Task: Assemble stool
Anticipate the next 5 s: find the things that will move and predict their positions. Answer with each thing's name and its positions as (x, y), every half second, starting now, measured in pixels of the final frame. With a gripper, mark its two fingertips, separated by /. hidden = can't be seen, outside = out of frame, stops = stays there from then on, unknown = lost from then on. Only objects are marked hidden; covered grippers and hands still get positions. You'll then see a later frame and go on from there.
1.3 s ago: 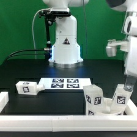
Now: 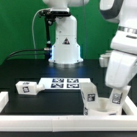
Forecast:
white stool leg: (90, 97) (94, 95) (98, 93) (101, 91) (105, 91) (112, 93) (112, 93) (111, 93) (109, 93) stops
white stool leg: (118, 99) (114, 100) (110, 101) (107, 102) (101, 101) (97, 99) stops
round white stool seat: (103, 109) (105, 109) (108, 109) (110, 109) (110, 108) (110, 108) (110, 108) stops
gripper: (116, 98)/(120, 95) (106, 98)/(117, 97) (106, 98)/(119, 99) (102, 98)/(114, 102) (97, 96)/(106, 102) (95, 92)/(96, 98) (94, 91)/(94, 99) (82, 74)/(84, 83) (83, 76)/(86, 85) (66, 76)/(71, 83) (63, 78)/(70, 84)

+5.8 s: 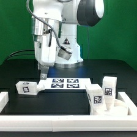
white stool leg: (29, 88) (29, 88) (29, 88) (29, 88) (28, 88) (32, 89) (38, 90) (41, 91) stops
gripper: (40, 75)/(42, 79) (27, 73)/(26, 76) (31, 79)/(31, 84) (31, 82)/(32, 88) (32, 85)/(32, 89) (35, 86)/(37, 90) (36, 86)/(42, 90) (40, 86)/(49, 89) (37, 86)/(52, 90) (32, 82)/(50, 85) (28, 80)/(47, 83)

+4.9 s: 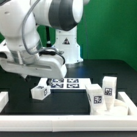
white stool leg: (42, 91) (42, 91) (42, 91) (42, 90) (41, 86) (42, 78) (50, 65) (68, 54) (93, 56) (112, 64) (120, 76)
gripper: (29, 81)/(47, 83) (30, 85)/(48, 86) (29, 84)/(47, 86) (29, 88)/(46, 91) (35, 90)/(44, 92) (38, 73)/(47, 74) (42, 67)/(52, 68) (62, 55)/(75, 55) (88, 56)/(102, 56) (103, 60)/(118, 60) (112, 75)/(126, 75)

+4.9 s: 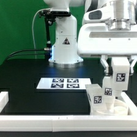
white stool leg: (120, 76) (120, 78) (121, 87) (122, 92) (124, 94) stops
white stool leg: (109, 93) (109, 93) (109, 93) (108, 93) (107, 92) (106, 92) stops
gripper: (113, 73)/(127, 73) (112, 78)/(125, 78) (114, 86)/(128, 86) (115, 90)/(128, 91) (117, 92)/(130, 93) (109, 90)/(135, 91) (107, 83)/(135, 83) (109, 84)/(136, 84) (108, 84)/(134, 85) (109, 85)/(133, 86) (117, 89)/outside

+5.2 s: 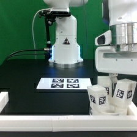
white stool leg: (124, 95) (124, 96) (121, 97) (122, 97) (122, 98) stops
white stool leg: (99, 100) (99, 101) (95, 100) stops
gripper: (119, 90)/outside (121, 91)/(132, 93) (120, 91)/(127, 94) (125, 92)/(126, 95) (126, 92)/(122, 95) (127, 87)/(124, 91) (121, 83)/(131, 85) (115, 81)/outside (112, 82)/outside (113, 85)/outside (113, 90)/(133, 85)

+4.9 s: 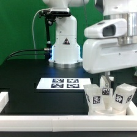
white stool leg: (123, 98) (123, 98) (125, 99) (123, 99) (121, 99) (121, 99) (120, 99) stops
white stool leg: (95, 100) (95, 100) (100, 101) (102, 102) (101, 102) (100, 101) (99, 101) stops
round white stool seat: (107, 109) (107, 109) (110, 110) stops
gripper: (112, 88)/(134, 83) (116, 94)/outside (120, 93)/(133, 92) (117, 92)/(130, 94) (117, 91)/(127, 95) (120, 91)/(122, 95) (124, 92)/(119, 95) (128, 87)/(123, 93) (123, 82)/(134, 85) (118, 80)/outside (109, 83)/(136, 82)

